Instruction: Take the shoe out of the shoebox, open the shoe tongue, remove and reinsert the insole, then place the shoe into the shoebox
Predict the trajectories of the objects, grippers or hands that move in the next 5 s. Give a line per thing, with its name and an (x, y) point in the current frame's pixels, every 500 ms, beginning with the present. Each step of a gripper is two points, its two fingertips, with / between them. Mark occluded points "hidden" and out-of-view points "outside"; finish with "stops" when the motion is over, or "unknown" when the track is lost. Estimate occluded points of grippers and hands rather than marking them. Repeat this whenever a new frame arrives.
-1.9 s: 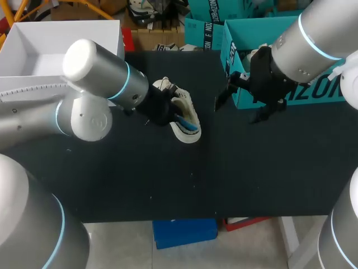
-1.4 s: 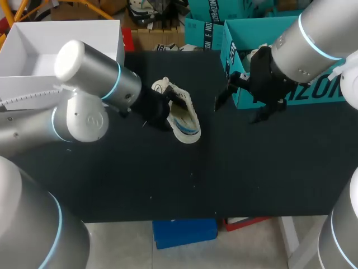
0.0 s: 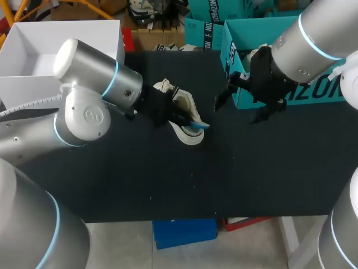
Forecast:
blue and beige insole: (184, 113) (189, 119) (190, 120) (190, 120) (190, 120) (191, 118) (192, 117) (193, 119) (194, 120) (192, 122) (191, 124)
robot's left gripper: (195, 119)/(195, 120) (208, 130)/(206, 134) (200, 108)/(187, 130) (193, 110)/(185, 122) (195, 111)/(187, 125) (193, 118)/(193, 119) (199, 118)/(199, 119) (199, 119)/(198, 120) (200, 112)/(195, 122) (192, 111)/(187, 119) (193, 116)/(188, 122)

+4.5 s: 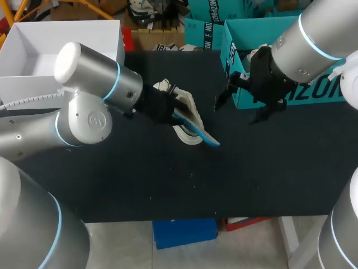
blue and beige insole: (192, 122) (191, 124) (190, 120) (192, 117) (193, 116) (192, 114) (188, 113) (185, 112) (184, 110) (184, 108) (180, 108)
robot's left gripper: (192, 111)/(187, 119) (193, 116)/(188, 122) (192, 117)/(191, 118) (194, 114)/(193, 115) (195, 113)/(194, 114) (193, 111)/(192, 112) (187, 110)/(186, 112) (184, 107)/(183, 108) (183, 105)/(182, 105) (183, 104)/(183, 105) (179, 103)/(179, 104)

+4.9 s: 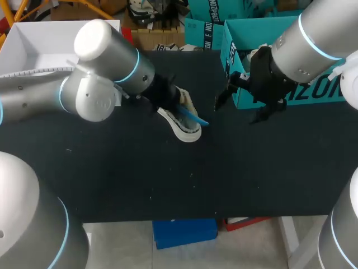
white sneaker: (175, 109) (172, 105) stops
blue and beige insole: (181, 109) (176, 106) (175, 103) (175, 108) stops
robot's left gripper: (180, 104)/(180, 105) (175, 101)/(174, 102) (173, 96)/(172, 97) (174, 95)/(171, 101) (184, 99)/(178, 109) (181, 106)/(181, 107) (182, 106)/(182, 107) (179, 104)/(178, 104) (175, 101)/(175, 102) (187, 97)/(180, 110) (185, 106)/(183, 109)

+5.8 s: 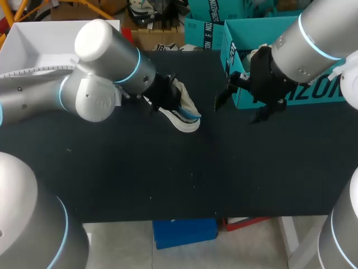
robot's left gripper: (181, 103)/(181, 104) (177, 100)/(176, 100) (175, 98)/(174, 99) (182, 93)/(173, 106) (179, 98)/(176, 102) (176, 101)/(175, 101) (174, 98)/(173, 98) (180, 93)/(168, 107) (182, 93)/(170, 107) (178, 100)/(173, 106) (177, 101)/(176, 101)

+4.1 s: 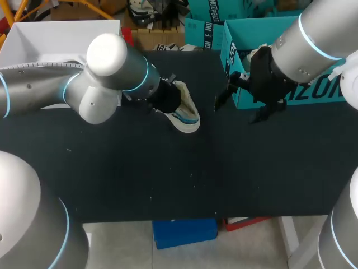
blue and beige insole: (175, 105) (175, 105) (176, 104) (180, 105) (184, 106) (185, 109) (184, 108) (183, 108) (181, 106) (176, 103) (175, 102)
robot's left gripper: (180, 95)/(171, 106) (178, 100)/(174, 106) (177, 101)/(176, 101) (182, 100)/(181, 100) (187, 106)/(186, 107) (195, 99)/(184, 114) (190, 103)/(188, 107) (190, 107)/(189, 108) (185, 102)/(184, 103) (179, 101)/(178, 102) (179, 99)/(178, 100)

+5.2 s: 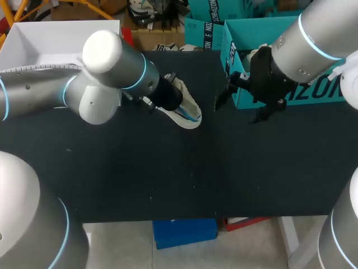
white sneaker: (172, 99) (172, 99) (172, 99) (172, 99) (174, 98) (175, 99) (174, 105) (171, 113) (168, 120) (166, 123) (166, 123)
blue and beige insole: (175, 103) (175, 103) (175, 103) (175, 103) (180, 99) (188, 92) (183, 100) (175, 111) (167, 123) (163, 127) (164, 127)
robot's left gripper: (181, 97)/(177, 103) (177, 88)/(164, 110) (164, 97)/(158, 105) (167, 93)/(163, 99) (169, 92)/(169, 92) (173, 84)/(173, 84) (185, 87)/(184, 88) (173, 101)/(173, 102) (159, 108)/(159, 108) (155, 113)/(154, 114) (165, 98)/(149, 111)

